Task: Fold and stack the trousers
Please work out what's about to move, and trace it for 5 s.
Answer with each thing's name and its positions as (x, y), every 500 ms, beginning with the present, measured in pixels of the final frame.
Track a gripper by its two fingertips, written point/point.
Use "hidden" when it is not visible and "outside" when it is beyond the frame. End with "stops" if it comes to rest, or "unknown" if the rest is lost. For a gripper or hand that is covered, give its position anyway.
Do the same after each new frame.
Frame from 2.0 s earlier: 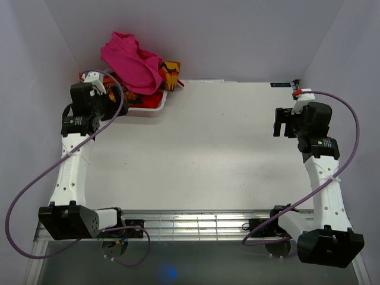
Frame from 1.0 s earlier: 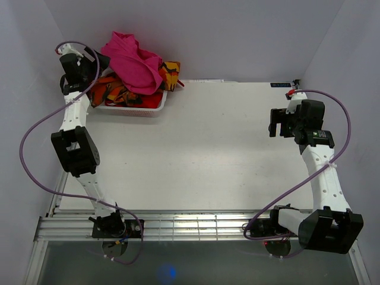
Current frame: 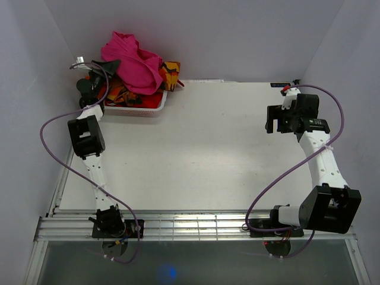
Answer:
pink trousers: (134, 64) (139, 62) (164, 56) (194, 107) (191, 135) (191, 141) (191, 141) (190, 138) (196, 133) (213, 144) (221, 148)
robot's left gripper: (118, 65)/(120, 60) (127, 48)/(127, 48) (154, 26)/(154, 26) (197, 91)/(197, 91) (202, 127)/(202, 127) (184, 126)/(193, 126) (160, 115)/(171, 116) (157, 117)/(169, 116) (157, 114)/(168, 115) (159, 101)/(169, 105) (175, 119)/(186, 124)
robot's right gripper: (266, 126)/(285, 125) (265, 125)/(284, 123) (269, 120)/(289, 118) (268, 123)/(288, 119) (259, 137)/(277, 130) (235, 135)/(248, 132) (207, 126)/(217, 125) (200, 121)/(204, 122) (215, 99)/(216, 99) (214, 144)/(214, 144) (226, 145)/(235, 130)

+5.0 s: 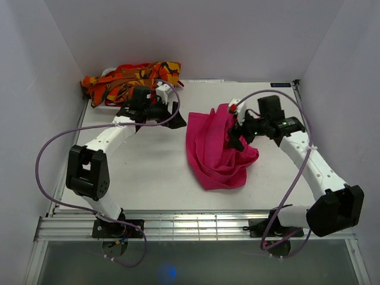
pink trousers: (221, 148) (221, 148) (221, 148) (223, 148) (222, 148) (222, 148) (223, 156) (211, 161) (204, 164) (206, 167) (201, 170)
robot's left gripper: (175, 119)/(186, 124) (184, 127)/(199, 130) (191, 132)/(204, 133) (204, 133)/(213, 132) (214, 131)/(224, 131) (213, 127)/(215, 128) (187, 139)/(187, 139) (143, 148)/(143, 148) (119, 144)/(119, 144) (129, 180)/(129, 182) (120, 140)/(128, 152)
robot's right gripper: (226, 145)/(235, 130) (237, 122)/(252, 113) (238, 125)/(249, 118) (241, 122)/(241, 122) (236, 123)/(236, 123) (239, 122)/(239, 122) (269, 122)/(269, 122) (290, 147)/(291, 146) (289, 152)/(289, 152) (283, 153)/(298, 151) (255, 143)/(268, 135)

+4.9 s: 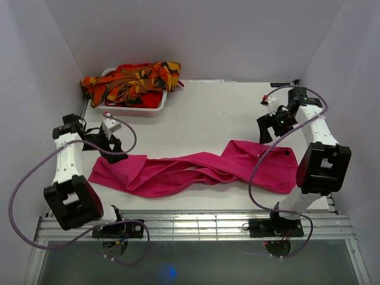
pink trousers: (201, 170) (201, 170) (201, 170) (209, 149) (225, 143) (219, 156) (221, 156) (228, 161) (227, 168) stops
robot's left gripper: (120, 143)/(128, 156) (120, 145)/(130, 152) (140, 158)/(147, 166) (143, 130)/(143, 130) (172, 185)/(172, 185) (162, 219)/(162, 219) (163, 218)/(163, 218) (177, 227)/(177, 227) (189, 193)/(185, 204) (133, 154)/(135, 160) (127, 161)/(128, 170)
robot's right gripper: (261, 142)/(274, 135) (236, 146)/(246, 139) (242, 142)/(242, 141) (257, 121)/(257, 121) (264, 118)/(264, 118) (269, 115)/(270, 115) (273, 111)/(273, 111) (275, 104)/(276, 104) (272, 106)/(272, 106) (274, 104)/(274, 104) (272, 108)/(273, 108)

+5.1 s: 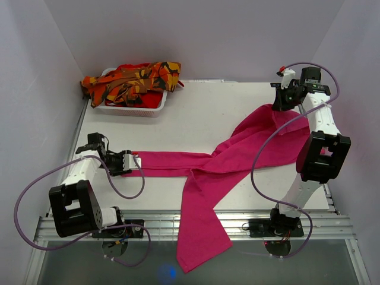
pink trousers: (226, 170) (226, 170) (226, 170) (223, 166) (218, 159) (220, 162) (222, 165) (222, 164) (221, 163) (225, 165) (227, 166)
robot's left gripper: (128, 162)/(128, 171) (128, 160)/(127, 168) (128, 160)/(128, 167) (124, 154)/(124, 154) (90, 141)/(90, 141) (110, 171)/(110, 171) (127, 182)/(128, 192) (120, 150)/(125, 158) (132, 168)/(132, 168) (148, 158)/(148, 158) (151, 158)/(153, 178)
robot's right gripper: (272, 108)/(273, 108) (272, 109)/(273, 109) (272, 109)/(273, 109) (273, 110)/(274, 110) (279, 114)/(280, 114) (283, 115)/(283, 114) (287, 115)/(287, 115) (287, 114)/(287, 114) (287, 114)/(287, 114) (291, 113)/(292, 113) (292, 114)/(292, 114)

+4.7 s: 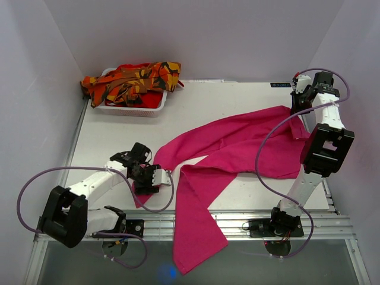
pink trousers: (227, 166) (227, 166) (226, 166) (223, 164) (218, 159) (215, 159) (214, 158) (215, 157) (215, 157) stops
robot's left gripper: (150, 179)/(149, 193) (139, 144)/(145, 159) (134, 160)/(141, 170) (130, 161)/(130, 161) (100, 136)/(100, 136) (94, 132)/(94, 132) (96, 131)/(96, 131) (88, 119)/(104, 119) (116, 146)/(119, 147) (117, 140)/(117, 140) (153, 134)/(159, 144)
robot's right gripper: (292, 114)/(292, 114) (292, 114)/(292, 114) (292, 114)/(292, 114) (293, 116)/(293, 116) (302, 122)/(302, 122) (310, 124)/(310, 124) (286, 114)/(287, 114) (283, 115)/(300, 113) (287, 131)/(296, 129) (281, 146)/(290, 142) (273, 161)/(280, 155)

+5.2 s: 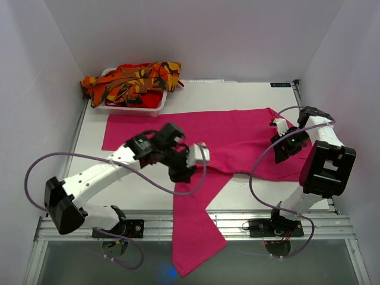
pink trousers: (214, 154) (214, 154) (214, 154) (211, 154) (210, 150) (206, 148) (205, 148) (204, 148) (203, 149) stops
robot's left gripper: (189, 171)/(190, 181) (219, 224)/(212, 236) (231, 235)/(225, 243) (214, 238)/(214, 238) (157, 180)/(157, 180) (119, 166)/(118, 167) (114, 137)/(116, 149) (124, 154)/(129, 157) (113, 173)/(113, 173) (90, 154)/(94, 160) (104, 173)/(112, 177)
robot's right gripper: (276, 162)/(283, 158) (279, 163)/(287, 159) (278, 163)/(286, 159) (280, 164)/(287, 160) (282, 167)/(289, 164) (282, 167)/(289, 164) (284, 163)/(291, 160) (282, 182)/(288, 177) (282, 178)/(288, 174) (283, 177)/(290, 172) (280, 189)/(289, 178)

